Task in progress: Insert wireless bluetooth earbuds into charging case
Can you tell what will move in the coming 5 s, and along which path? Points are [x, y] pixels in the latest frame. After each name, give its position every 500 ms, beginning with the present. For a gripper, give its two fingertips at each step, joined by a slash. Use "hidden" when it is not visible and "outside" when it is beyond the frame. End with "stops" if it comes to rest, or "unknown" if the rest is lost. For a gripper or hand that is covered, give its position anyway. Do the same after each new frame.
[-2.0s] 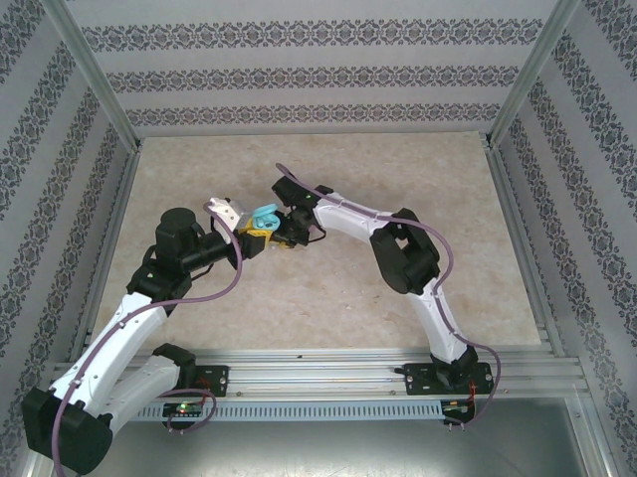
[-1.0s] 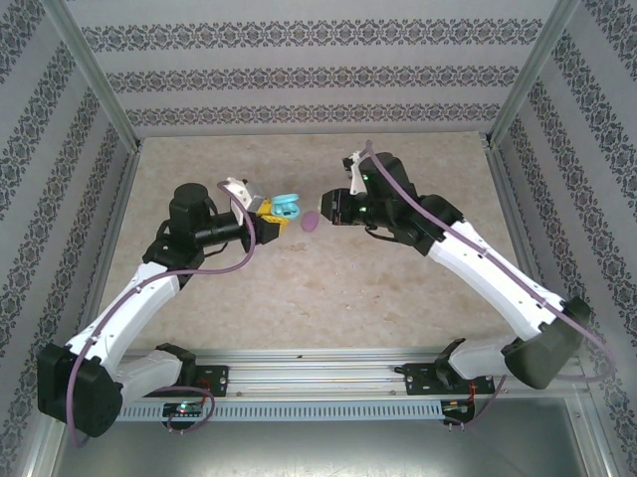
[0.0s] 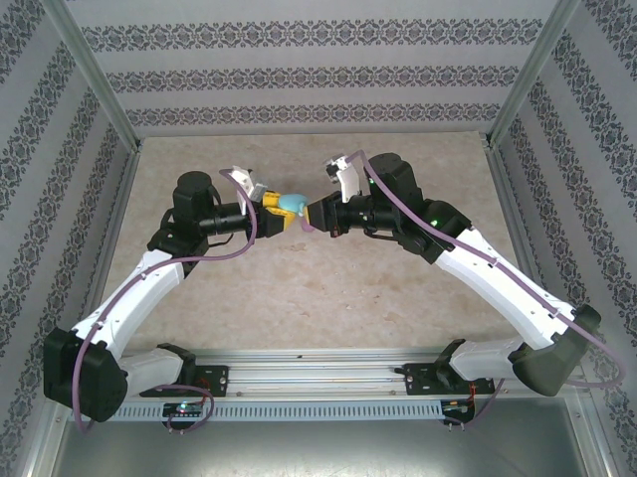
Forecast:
robot's right gripper: [302, 211]/[305, 209] [294, 217]/[298, 215] [296, 205]/[299, 203] [299, 200]/[302, 198] [295, 201]/[301, 198] [291, 198]/[298, 197] [289, 199]/[297, 198] [288, 201]/[297, 199] [291, 203]/[297, 200] [287, 201]/[292, 197] [291, 200]/[294, 194]

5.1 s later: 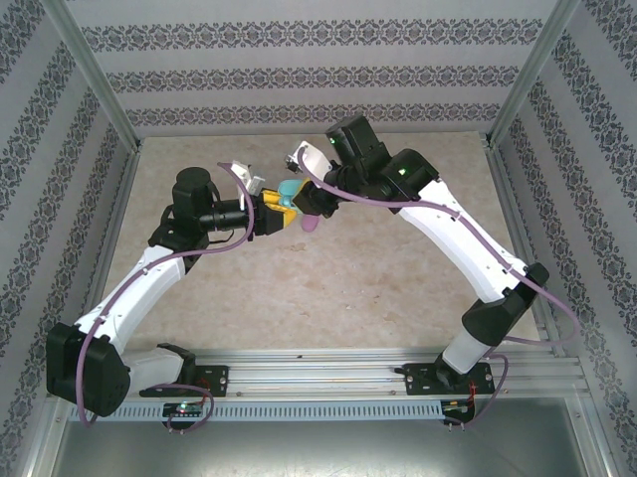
robot's right gripper: [292, 201]/[295, 194] [290, 208]/[296, 194] [289, 200]/[299, 188] [293, 187]/[302, 183] [297, 193]/[307, 190] [295, 201]/[307, 196] [293, 197]/[305, 192] [292, 192]/[304, 187] [297, 196]/[306, 191] stops

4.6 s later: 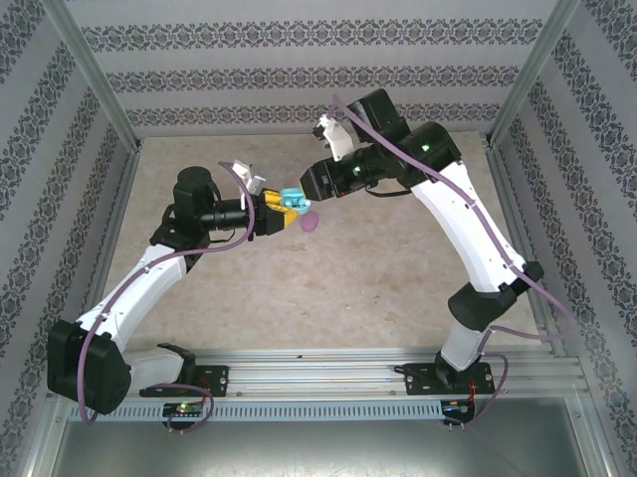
robot's right gripper: [300, 190]/[314, 185] [296, 201]/[304, 197] [286, 206]/[294, 202] [288, 202]/[297, 196] [292, 200]/[302, 195] [295, 204]/[303, 200] [298, 206]/[304, 203] [300, 203]/[305, 200] [296, 193]/[302, 191] [296, 197]/[301, 195] [296, 198]/[302, 196]

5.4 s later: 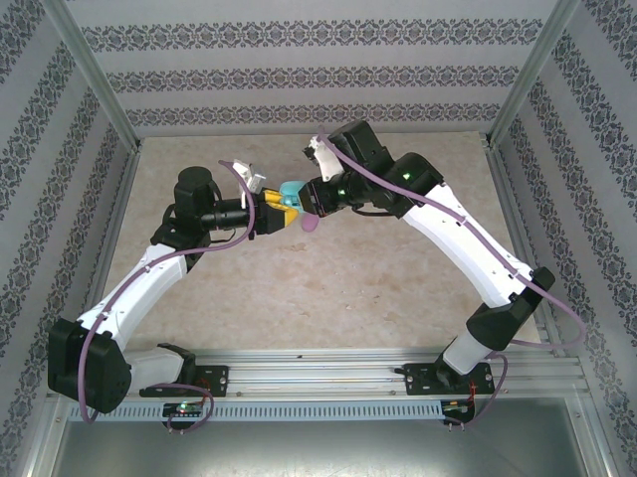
light blue charging case: [294, 197] [293, 197] [293, 196] [293, 194] [293, 194] [294, 192] [291, 191] [291, 192] [327, 205] [339, 214] [338, 216]
robot's left gripper: [294, 204]/[296, 211] [293, 204]/[296, 212] [293, 204]/[296, 211] [292, 200]/[294, 209] [293, 198]/[295, 208] [295, 192]/[298, 200] [291, 192]/[295, 200] [288, 187]/[296, 205] [265, 183]/[283, 206] [254, 194]/[276, 211] [231, 194]/[259, 207]
robot's right gripper: [299, 200]/[305, 198] [299, 203]/[305, 201] [295, 203]/[306, 199] [318, 167]/[333, 170] [297, 172]/[309, 180] [290, 180]/[301, 189] [289, 180]/[293, 185] [288, 179]/[292, 184] [327, 193]/[331, 197] [342, 211]/[346, 215] [335, 200]/[359, 211]

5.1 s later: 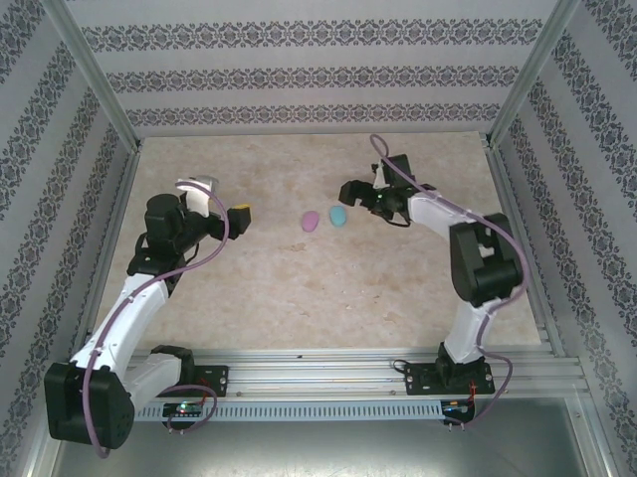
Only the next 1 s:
robot's left gripper: [217, 194]/[249, 205] [187, 233]/[221, 235] [189, 226]/[222, 227]
robot's right gripper: [342, 196]/[367, 206] [407, 212]/[441, 218] [420, 215]/[455, 219]

